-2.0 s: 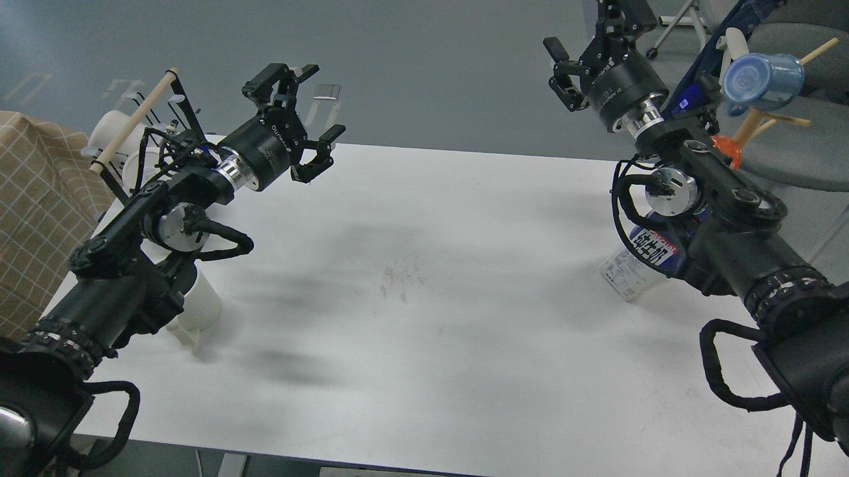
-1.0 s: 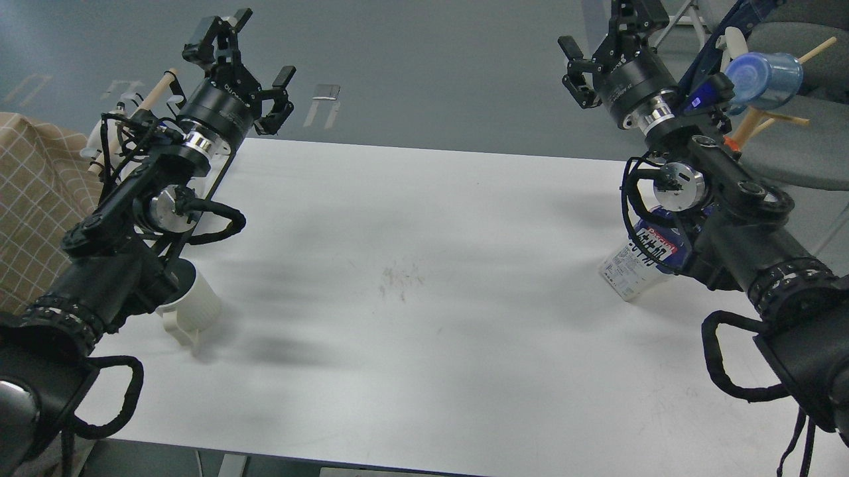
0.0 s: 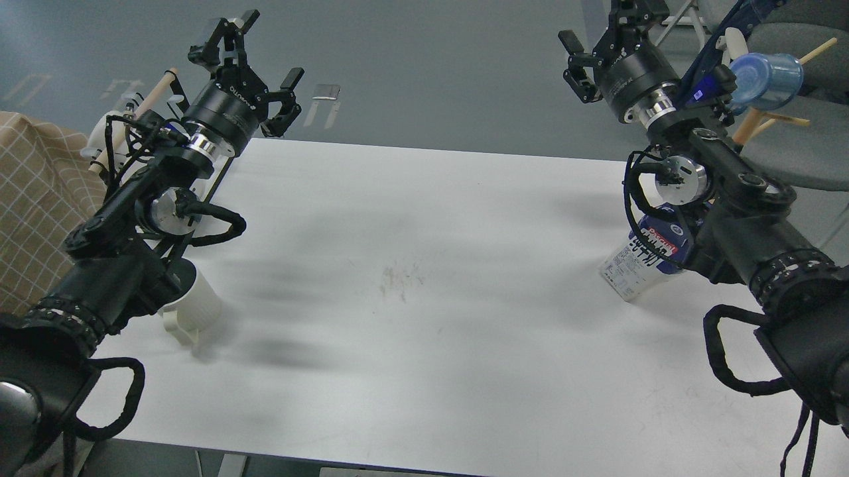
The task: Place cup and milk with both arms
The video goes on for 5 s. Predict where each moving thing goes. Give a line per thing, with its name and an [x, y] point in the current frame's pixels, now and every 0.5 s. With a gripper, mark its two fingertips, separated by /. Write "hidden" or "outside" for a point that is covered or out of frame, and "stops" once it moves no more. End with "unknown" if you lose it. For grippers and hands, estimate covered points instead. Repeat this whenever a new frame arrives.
white mug with dark interior: [184, 299] [184, 299] [184, 299] [184, 299] [184, 299] [184, 299] [185, 297] [189, 288] [260, 260] [389, 227] [407, 254]
robot's left gripper: [256, 17]/[298, 69] [263, 20]/[303, 72] [281, 15]/[306, 73] [217, 123]/[182, 136] [185, 257]/[143, 248] [172, 279]/[128, 273] [168, 288]/[153, 286] [159, 290]/[159, 290] [238, 246]/[238, 246] [378, 207]/[378, 207] [401, 249]/[401, 249]
robot's right gripper: outside/[569, 32] outside/[569, 25] outside/[569, 25] outside/[566, 29] outside/[565, 28] outside/[564, 32] outside/[564, 34] outside/[565, 41] outside/[565, 34] outside outside

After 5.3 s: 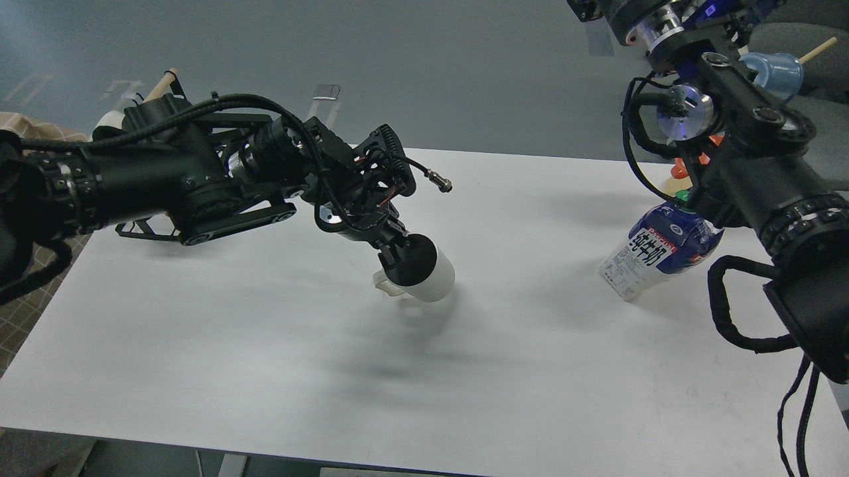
white mug with dark interior: [418, 270] [405, 282] [412, 283] stops
blue and white milk carton: [662, 248] [662, 248] [662, 248] [662, 248] [662, 248] [662, 248] [662, 248] [661, 247] [661, 246] [651, 244] [612, 219]
robot's left gripper: [412, 246]/[412, 246] [402, 259]/[402, 259] [411, 274]/[404, 247] [423, 272]/[409, 228] [482, 93]/[441, 64] outside outside outside outside outside outside
robot's right gripper: outside outside outside outside outside outside [783, 169]/[840, 138] [729, 251]/[778, 223] [673, 260]/[716, 237] [663, 245]/[668, 243] [645, 205]/[645, 205]

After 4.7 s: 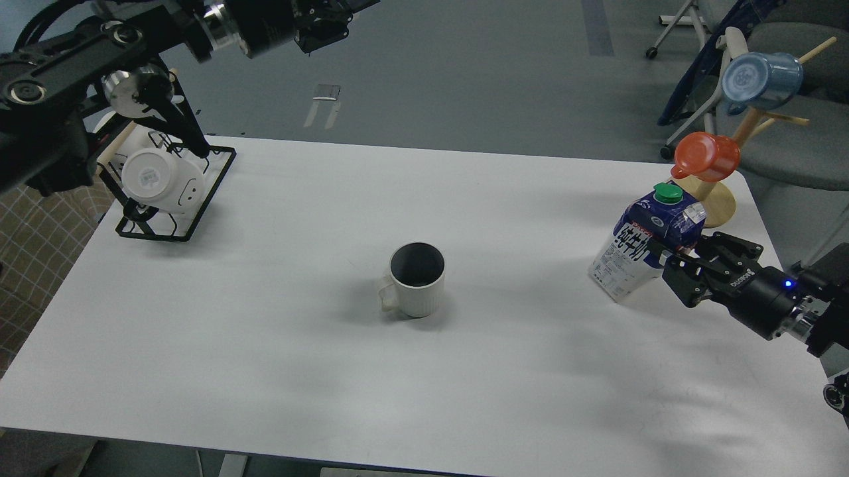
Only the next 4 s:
blue and white milk carton: [645, 242] [588, 202] [517, 211] [487, 230] [483, 234] stops
robot's right gripper: [661, 238]/[661, 238] [607, 196]/[608, 196] [534, 207]/[534, 206] [501, 227]/[503, 225] [487, 243]/[511, 218] [494, 244]/[519, 217] [533, 250]/[558, 222] [675, 79]/[701, 76] outside

